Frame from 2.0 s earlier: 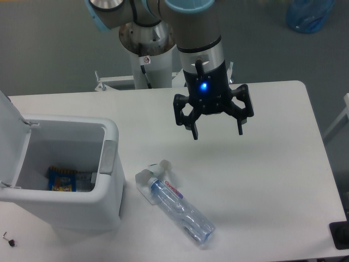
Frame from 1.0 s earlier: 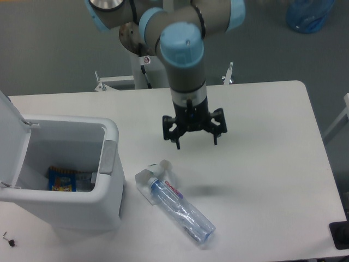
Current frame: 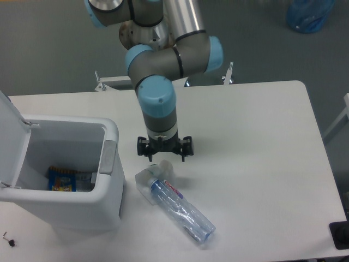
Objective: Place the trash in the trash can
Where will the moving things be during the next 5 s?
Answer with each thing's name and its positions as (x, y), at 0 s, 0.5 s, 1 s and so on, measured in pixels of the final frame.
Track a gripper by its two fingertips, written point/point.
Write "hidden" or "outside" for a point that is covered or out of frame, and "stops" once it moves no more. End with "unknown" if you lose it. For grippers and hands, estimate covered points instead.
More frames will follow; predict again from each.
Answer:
crumpled white plastic wrapper: (155, 180) (155, 180) (155, 182) (154, 185) (153, 188) (151, 181) (156, 171) (163, 162) (168, 160) (135, 142) (49, 134)
clear plastic water bottle: (182, 211) (182, 211) (182, 211) (183, 212) (183, 213) (180, 215) (175, 217) stops
gripper: (182, 160)/(152, 159) (175, 164)/(147, 162) (176, 168)/(148, 167) (175, 172)/(152, 171) (165, 172)/(162, 172) (165, 172)/(165, 172) (170, 162)/(170, 162) (180, 147)/(180, 147) (191, 145)/(191, 145) (168, 127)/(168, 127) (73, 124)/(73, 124)

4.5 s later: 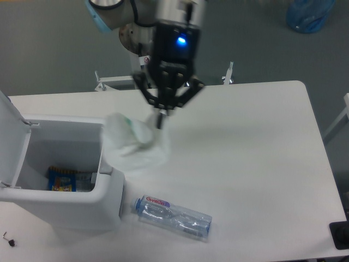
crumpled white plastic wrapper: (135, 142) (49, 134) (41, 144) (61, 163) (81, 181) stops
gripper: (168, 127)/(168, 127) (73, 124)/(73, 124) (72, 138)/(68, 137) (101, 142)/(57, 130) (160, 138)/(118, 137) (232, 161)/(205, 176) (238, 183)/(215, 202) (224, 199)/(202, 218) (219, 210)/(198, 231) (219, 216)/(199, 238) (213, 217)/(194, 240)

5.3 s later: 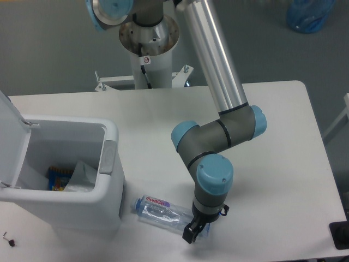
clear plastic water bottle: (173, 217) (173, 214) (175, 208) (177, 206) (182, 204) (196, 202) (209, 193) (200, 172) (152, 156) (91, 152) (61, 168)
gripper: (212, 218)/(193, 240) (208, 221)/(192, 239) (206, 222)/(193, 237) (206, 223)/(194, 237) (208, 222)/(195, 236) (224, 220)/(208, 233) (248, 212)/(226, 225) (229, 185)/(199, 195) (187, 162)/(152, 169) (106, 170)/(68, 173) (84, 182)/(39, 183)

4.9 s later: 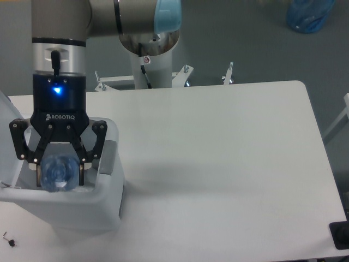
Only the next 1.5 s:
clear plastic water bottle: (60, 168) (68, 171) stops
gripper: (80, 183)/(42, 184) (94, 176)/(39, 176) (214, 167)/(167, 178) (265, 128)/(221, 134)

